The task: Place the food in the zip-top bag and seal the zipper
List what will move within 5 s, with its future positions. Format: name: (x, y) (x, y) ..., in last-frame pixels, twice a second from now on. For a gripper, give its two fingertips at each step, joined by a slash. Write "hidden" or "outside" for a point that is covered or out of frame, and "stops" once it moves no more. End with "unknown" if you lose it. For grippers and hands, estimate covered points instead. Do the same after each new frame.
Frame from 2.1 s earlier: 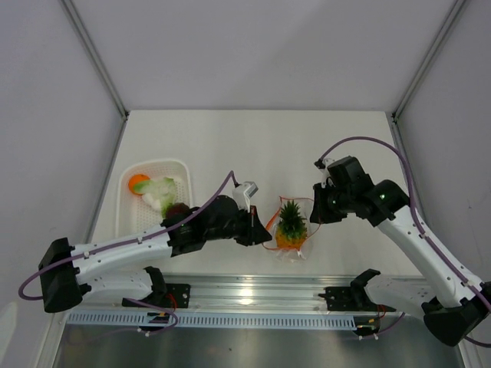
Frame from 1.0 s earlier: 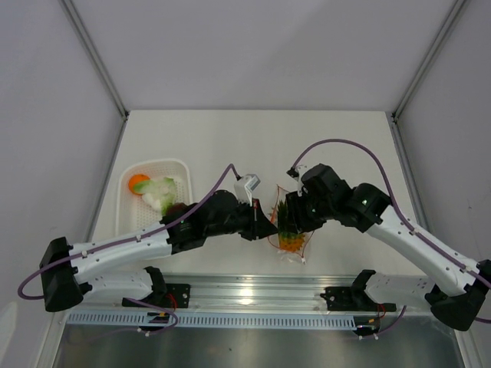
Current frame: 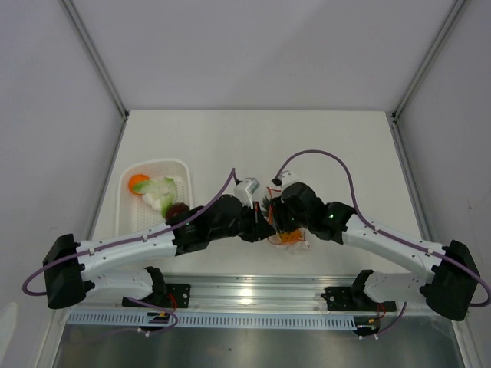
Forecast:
clear zip-top bag with orange zipper: (288, 222) (282, 225) (280, 235) stops
toy pineapple: (284, 223) (282, 227) (282, 237) stops
robot's left gripper: (275, 231)/(275, 231) (269, 234)/(269, 234) (261, 233)/(261, 233) (262, 230)/(262, 230) (262, 230)/(262, 230) (263, 230)/(263, 230) (263, 230)/(263, 230) (262, 230)/(262, 230) (243, 224)/(263, 227) (181, 204)/(204, 192) (153, 217)/(169, 195)
robot's right gripper: (274, 222)/(284, 217) (260, 213)/(273, 207) (263, 222)/(272, 217) (258, 204)/(271, 198) (281, 202)/(295, 198) (274, 203)/(287, 198) (268, 204)/(281, 198) (274, 214)/(285, 209) (279, 212)/(279, 212) stops

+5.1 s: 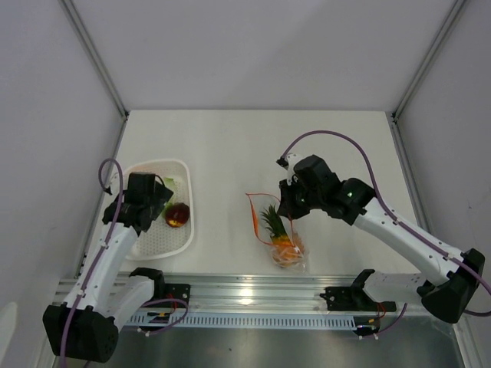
toy cauliflower with green leaves: (158, 194) (160, 189) (164, 179) (164, 182) (159, 194) (158, 202) (163, 207) (164, 207) (164, 207) (161, 203) (165, 191)
dark red apple: (177, 215) (179, 209) (183, 197) (185, 194) (187, 199) (187, 205) (187, 209) stops
white perforated basket: (155, 209) (157, 203) (161, 192) stops
robot's left gripper: (150, 218)/(166, 195) (144, 218)/(156, 195) (155, 198)/(161, 181) (160, 189)/(160, 189) (156, 203)/(156, 203) (151, 194)/(151, 194) (161, 194)/(169, 186) (145, 212)/(158, 189) (146, 218)/(156, 194) (155, 208)/(160, 194) (150, 197)/(151, 194)

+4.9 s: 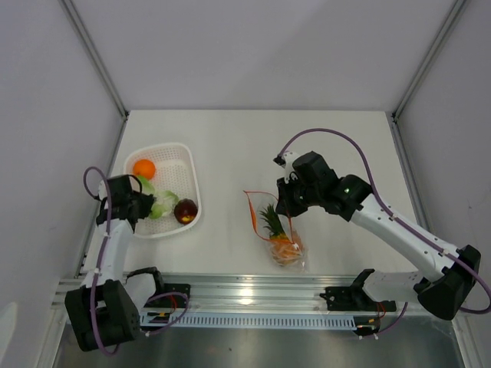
toy cauliflower with green leaves: (156, 199) (186, 170) (237, 189) (253, 205) (258, 212) (255, 221) (260, 222) (264, 224) (265, 225) (265, 220) (263, 215)
robot's left gripper: (152, 203)/(153, 201) (179, 175)/(183, 171) (228, 190)/(234, 187) (243, 208)/(250, 200) (246, 215)/(256, 206) (246, 221)/(259, 213) (243, 220)/(255, 212) (253, 225)/(266, 219) (252, 232)/(265, 224) (251, 224)/(261, 214) (253, 215)/(264, 205)

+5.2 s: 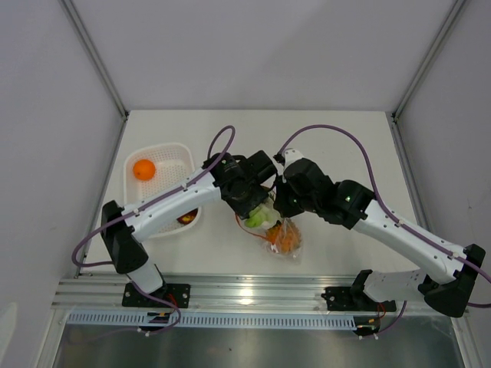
clear zip-top bag with orange zipper: (272, 225) (273, 227) (274, 227) (275, 227) (285, 219) (286, 221) (279, 217) (281, 223) (283, 216) (281, 222) (284, 222)
toy pineapple: (281, 229) (288, 230) (292, 231) (292, 231) (293, 228) (298, 220) (297, 219) (297, 224) (300, 218) (297, 223) (298, 223)
toy cauliflower with green leaves: (262, 214) (262, 225) (262, 225) (263, 225) (277, 215) (290, 228) (270, 220) (271, 229) (271, 220) (271, 226) (273, 228)
robot's left gripper: (250, 213)/(261, 203) (240, 216)/(267, 202) (223, 225)/(243, 217) (241, 226)/(251, 223) (258, 212)/(258, 212) (257, 223)/(257, 223) (260, 214)/(260, 214) (254, 223)/(254, 223) (221, 208)/(240, 202) (182, 195)/(199, 178) (171, 218)/(187, 195)
robot's right gripper: (275, 205)/(275, 205) (275, 206)/(275, 206) (276, 205)/(276, 205) (276, 206)/(276, 206) (288, 202)/(288, 202) (287, 208)/(287, 208) (289, 192)/(289, 192) (287, 196)/(287, 196) (286, 203)/(286, 203) (287, 199)/(287, 199) (290, 197)/(290, 197)

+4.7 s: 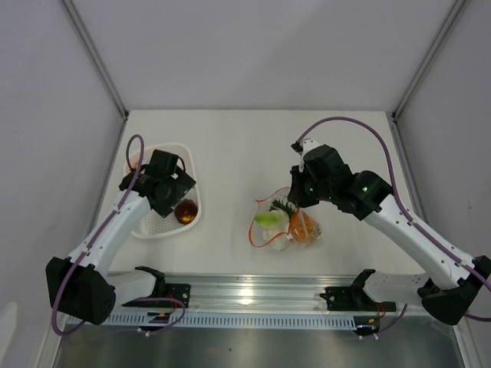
dark red apple: (186, 212) (186, 212) (184, 213) (174, 208) (167, 200) (169, 194) (173, 194) (175, 193) (180, 192) (182, 193) (182, 197)
robot's left gripper: (173, 208)/(191, 187) (174, 223)/(188, 201) (182, 226)/(194, 206) (185, 217)/(186, 215) (162, 213)/(175, 189) (159, 206)/(173, 184) (160, 200)/(174, 180) (164, 200)/(179, 180) (168, 201)/(184, 182) (172, 201)/(188, 183) (172, 208)/(188, 189)

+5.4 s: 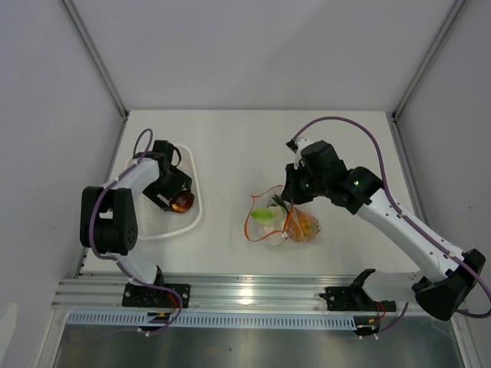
toy pineapple: (298, 220) (298, 220) (297, 220) (296, 220) (293, 219) (291, 219) (292, 216) (293, 215) (288, 217) stops
toy cauliflower with green leaves: (270, 224) (270, 224) (268, 222) (264, 220) (262, 219) (261, 219) (262, 218) (263, 217) (261, 216) (263, 220) (261, 221)
dark red apple: (182, 201) (178, 196) (188, 191) (221, 193) (253, 200) (262, 202) (264, 206) (267, 206) (276, 206) (281, 213) (281, 218)
robot's left gripper: (173, 210)/(188, 192) (169, 206)/(184, 188) (167, 197)/(183, 176) (214, 199)/(232, 181) (243, 205)/(263, 188) (252, 208)/(272, 191) (250, 209)/(272, 191) (254, 201)/(276, 183) (253, 195)/(275, 177) (194, 186)/(212, 168) (171, 196)/(187, 174)

